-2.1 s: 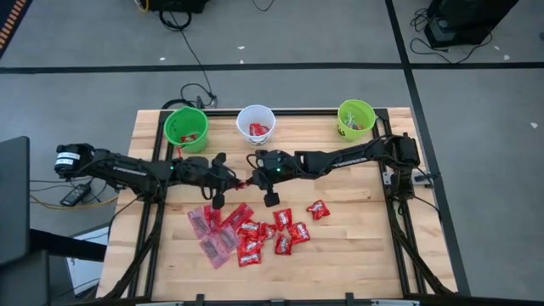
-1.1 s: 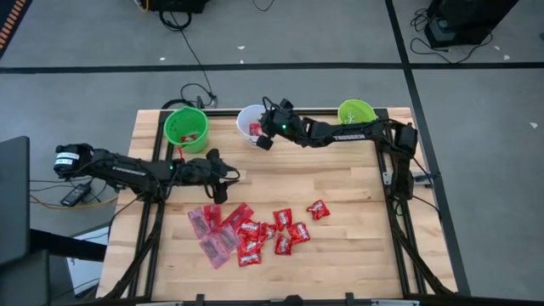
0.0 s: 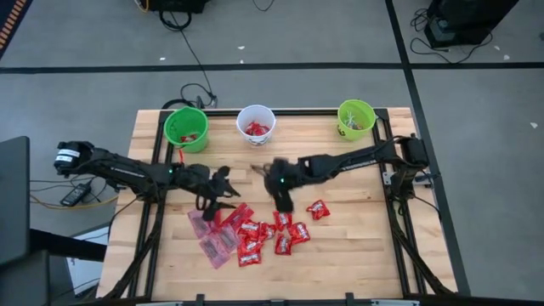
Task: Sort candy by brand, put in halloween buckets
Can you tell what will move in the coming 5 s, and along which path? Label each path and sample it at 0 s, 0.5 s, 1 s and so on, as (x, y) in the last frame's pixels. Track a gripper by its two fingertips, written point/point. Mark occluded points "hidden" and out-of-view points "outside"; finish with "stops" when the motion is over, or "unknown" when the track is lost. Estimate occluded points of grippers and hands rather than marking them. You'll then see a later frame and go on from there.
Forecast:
red Skittles packet: (282, 219) (282, 219) (282, 219) (282, 220) (282, 219) (277, 203) (255, 153) (256, 155) (257, 156) (257, 156) hidden
robot's left gripper: (241, 196)/(237, 207) (245, 180)/(245, 192) (245, 181)/(245, 192) (245, 181)/(245, 192) (245, 181)/(245, 192) (245, 181)/(245, 192) (245, 178)/(245, 189) (244, 176)/(244, 188) (241, 168)/(243, 179) stops
robot's right gripper: (269, 197)/(269, 185) (288, 227)/(284, 215) (287, 223)/(285, 218) (286, 227)/(284, 219) (286, 225)/(285, 219) (281, 209)/(281, 209) (258, 147)/(258, 147) (263, 134)/(264, 130) (258, 170)/(259, 161) (252, 167)/(255, 157) (256, 164)/(257, 161)

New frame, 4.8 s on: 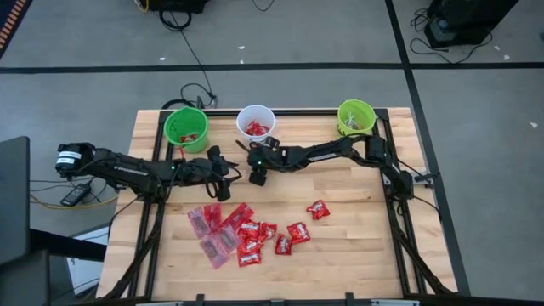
red Skittles packet: hidden (250, 167) (253, 146) (255, 128) stops
red Skittles packet: (318, 209) (318, 209) (318, 209) (318, 209) (318, 209) (318, 209) hidden (262, 146) (262, 115) (256, 118) (256, 127)
robot's right gripper: (254, 163)/(257, 155) (251, 168)/(251, 168) (253, 126)/(254, 124) (270, 146)/(275, 135) (307, 203)/(309, 192) (315, 213)/(316, 205) (291, 199)/(291, 199) (256, 137)/(256, 137) (261, 106)/(261, 106) (255, 111)/(256, 110) (263, 159)/(263, 150)

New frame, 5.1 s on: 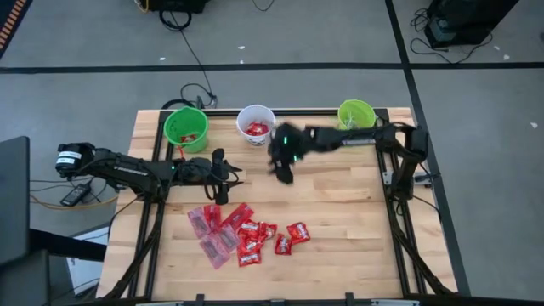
red Skittles packet: (298, 233) (298, 233) (297, 232) (291, 227) (266, 187) (255, 142) (256, 128) stops
red Skittles packet: (267, 231) (267, 231) (267, 231) (267, 231) (267, 231) (267, 231) (267, 231) (267, 231) (267, 231) (264, 229) (252, 187)
robot's right gripper: (268, 174)/(268, 166) (293, 227)/(290, 217) (301, 238)/(298, 222) (298, 229)/(297, 223) (265, 192)/(265, 191) (255, 133)/(255, 132) (255, 136)/(258, 127) (266, 202)/(264, 190) (271, 237)/(267, 223) (269, 234)/(267, 229) (254, 189)/(254, 188)

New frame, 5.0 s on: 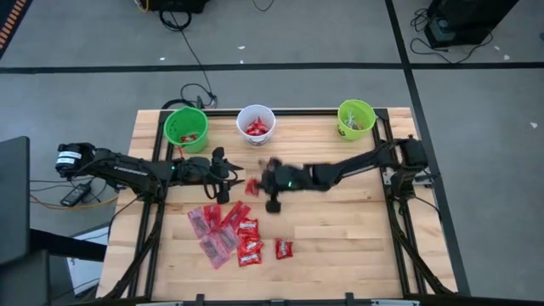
red Skittles packet: (252, 187) (256, 135) (257, 121) (259, 125) stops
red Skittles packet: (284, 249) (284, 249) (284, 249) (284, 249) (284, 249) (284, 249) (280, 249) (263, 217) (250, 163) (251, 129) (254, 125)
robot's left gripper: (243, 169)/(245, 180) (243, 169)/(245, 180) (243, 169)/(245, 180) (243, 169)/(244, 180) (244, 169)/(245, 180) (245, 168)/(246, 179) (244, 168)/(246, 179) (244, 168)/(245, 179) (243, 162)/(245, 172) (235, 152)/(240, 161) (244, 170)/(244, 181)
robot's right gripper: (254, 189)/(254, 188) (257, 129)/(257, 129) (260, 114)/(262, 111) (257, 153)/(258, 146) (278, 217)/(275, 207) (293, 247)/(285, 237) (290, 254)/(283, 246) (272, 226)/(272, 225) (248, 160)/(248, 159) (255, 124)/(255, 123) (256, 121)/(261, 115)

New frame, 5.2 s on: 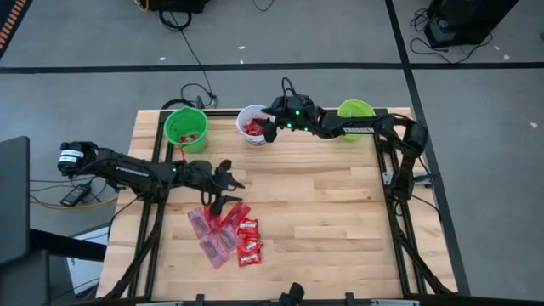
red Skittles packet: (247, 227) (247, 227) (248, 225) (252, 216) (258, 202) (260, 192) (258, 151) (261, 116) (260, 120) (259, 124) (258, 125)
robot's left gripper: (245, 188)/(243, 199) (247, 213)/(243, 223) (251, 224)/(247, 234) (256, 213)/(256, 214) (262, 201)/(262, 201) (264, 197)/(264, 198) (252, 176)/(253, 184) (252, 183)/(252, 192) (252, 193)/(251, 203) (248, 219)/(243, 228) (246, 233)/(242, 241)
robot's right gripper: (255, 120)/(262, 111) (257, 127)/(264, 116) (262, 160)/(266, 149) (269, 186)/(270, 175) (265, 203)/(264, 191) (266, 197)/(266, 195) (262, 147)/(263, 146) (266, 115)/(268, 113) (261, 120)/(266, 112) (264, 167)/(266, 156) (272, 198)/(274, 185)

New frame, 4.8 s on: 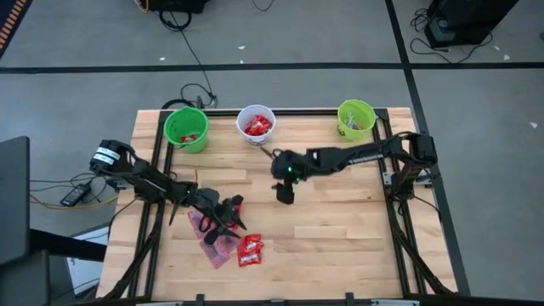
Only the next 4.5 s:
red Skittles packet: (251, 245) (253, 243) (257, 238) (264, 228) (267, 222) (266, 212) (263, 183) (260, 151) (256, 132) (257, 125)
robot's left gripper: (246, 230)/(241, 238) (251, 239)/(247, 247) (259, 235)/(258, 240) (265, 226)/(265, 226) (267, 221)/(267, 221) (267, 218)/(267, 222) (252, 206)/(252, 215) (249, 204)/(250, 213) (251, 206)/(251, 216) (256, 236)/(251, 248)
robot's right gripper: (272, 187)/(274, 175) (273, 208)/(275, 195) (277, 216)/(278, 203) (276, 229)/(275, 218) (275, 227)/(274, 221) (274, 219)/(274, 219) (273, 188)/(273, 188) (266, 144)/(266, 144) (263, 123)/(265, 120) (259, 150)/(261, 143)

